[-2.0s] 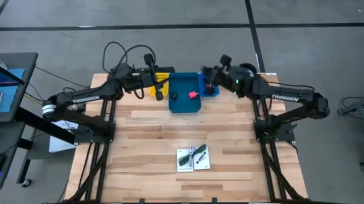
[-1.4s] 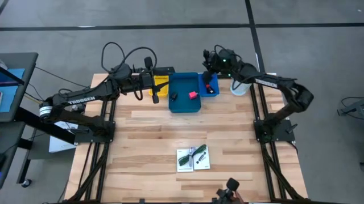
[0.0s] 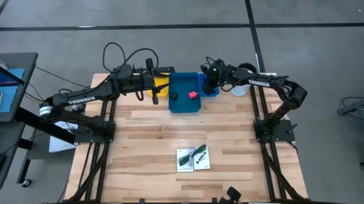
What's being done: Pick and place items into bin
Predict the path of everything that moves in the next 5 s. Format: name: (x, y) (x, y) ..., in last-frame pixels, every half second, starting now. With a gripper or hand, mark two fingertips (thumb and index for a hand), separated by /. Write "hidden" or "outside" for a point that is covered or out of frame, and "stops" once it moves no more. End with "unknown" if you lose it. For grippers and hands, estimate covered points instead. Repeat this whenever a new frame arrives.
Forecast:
robot's left gripper: (173, 76)/(174, 81) (173, 76)/(174, 81) (173, 77)/(174, 83) (174, 81)/(175, 86) (174, 81)/(175, 86) (174, 81)/(175, 86) (174, 81)/(175, 86) (169, 84)/(169, 89) (157, 87)/(158, 91) (153, 106)/(153, 109) (153, 121)/(152, 124)
robot's right gripper: (207, 82)/(208, 81) (207, 85)/(208, 83) (208, 85)/(209, 84) (208, 87)/(209, 85) (208, 88)/(209, 87) (208, 88)/(210, 85) (205, 85)/(209, 80) (202, 90)/(203, 84) (208, 121)/(206, 115) (215, 135)/(214, 130) (210, 148)/(208, 142)

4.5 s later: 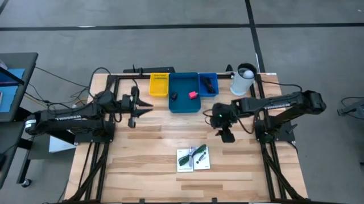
robot's left gripper: (153, 106)/(153, 109) (153, 121)/(152, 124) (154, 124)/(153, 126) (154, 121)/(153, 124) (155, 114)/(155, 117) stops
robot's right gripper: (215, 135)/(214, 130) (210, 148)/(208, 142) (200, 154)/(197, 148) (195, 159)/(190, 155) (195, 160)/(190, 155) (195, 161)/(189, 156) (195, 157)/(190, 153) stops

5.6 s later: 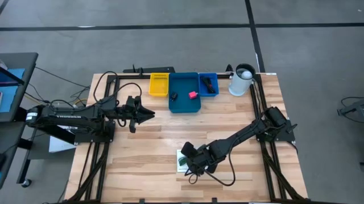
white coiled cable: hidden hidden hidden hidden hidden (191, 156) (193, 151) (193, 148) hidden (196, 81) (198, 78)
robot's right gripper: (194, 161)/(189, 157) (194, 163)/(189, 160) (193, 163)/(188, 160) (194, 164)/(188, 161) (193, 164)/(189, 161) (192, 163)/(190, 162) (191, 159)/(190, 159) (188, 138)/(187, 137) (198, 102)/(197, 101) (202, 78)/(202, 77) (203, 67)/(204, 66)

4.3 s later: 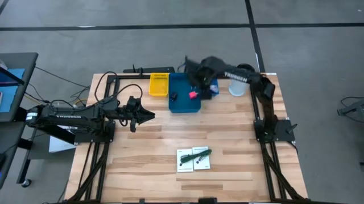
white coiled cable: (195, 83) (197, 79) (200, 76) hidden (201, 74) (201, 74) (201, 74) (201, 74) hidden (201, 74) (201, 74)
operator's hand: outside outside (224, 192)/(226, 185) outside outside outside outside outside outside (222, 193)/(222, 184) (217, 188)/(218, 180)
robot's right gripper: (203, 88)/(203, 87) (204, 68)/(204, 67) (203, 68)/(203, 67) (211, 79)/(211, 78) (205, 103)/(205, 101) (203, 122)/(203, 121) (199, 127)/(199, 126) (196, 109)/(196, 109) (193, 76)/(193, 74) (194, 65)/(197, 60) (191, 68)/(194, 63)

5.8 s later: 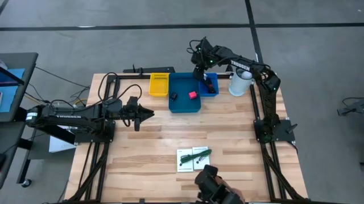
white coiled cable: (201, 74) (201, 74) (201, 74) (201, 74) (201, 74) (202, 75) (203, 75) (204, 76) hidden (210, 81) (206, 81)
operator's hand: (216, 186)/(217, 177) (218, 185)/(220, 176) (219, 185)/(222, 176) (220, 186)/(223, 177) (220, 186)/(225, 178) (222, 187)/(226, 179) (224, 188)/(228, 180) (227, 190)/(232, 183) (230, 193)/(235, 186) outside outside
robot's right gripper: (194, 72)/(196, 66) (194, 71)/(196, 65) (193, 69)/(195, 64) (193, 70)/(195, 65) (195, 73)/(197, 68) (196, 72)/(197, 70) (196, 71)/(196, 71) (199, 71)/(199, 71) (208, 71)/(208, 71) (208, 78)/(208, 77) (209, 80)/(210, 79)

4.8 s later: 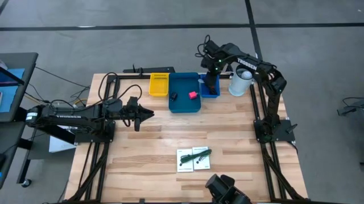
robot's right gripper: (208, 79)/(209, 78) (212, 89)/(213, 87) (200, 119)/(200, 115) (198, 146)/(196, 138) (196, 156)/(194, 148) (196, 160)/(193, 152) (195, 157)/(193, 149) (193, 162)/(192, 153) (194, 161)/(193, 153) (194, 159)/(193, 151) (193, 155)/(193, 154)

